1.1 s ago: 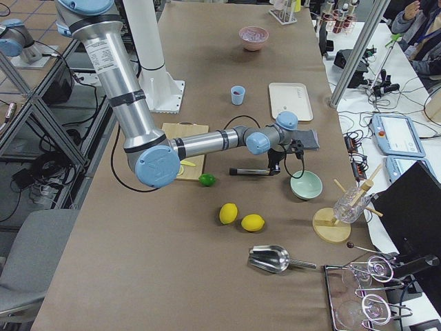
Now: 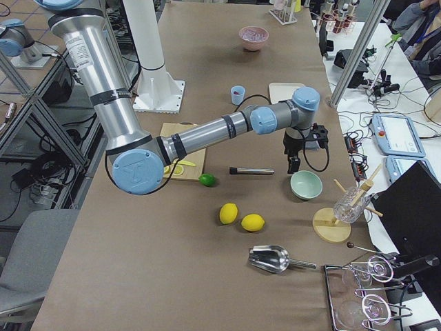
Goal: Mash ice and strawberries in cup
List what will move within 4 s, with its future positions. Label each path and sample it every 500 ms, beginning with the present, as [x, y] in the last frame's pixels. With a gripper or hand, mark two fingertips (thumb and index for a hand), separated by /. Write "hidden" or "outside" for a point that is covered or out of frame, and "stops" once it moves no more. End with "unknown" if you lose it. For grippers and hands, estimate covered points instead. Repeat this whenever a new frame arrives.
human hand: outside outside outside outside outside outside [404, 7]/[409, 10] [394, 32]/[391, 34] [390, 40]/[384, 43]
robot's right gripper: [286, 155]/[290, 173] [272, 153]/[276, 173] [260, 162]/[265, 182] [259, 165]/[263, 185] [263, 172]/[267, 192] [266, 181]/[271, 201] stops

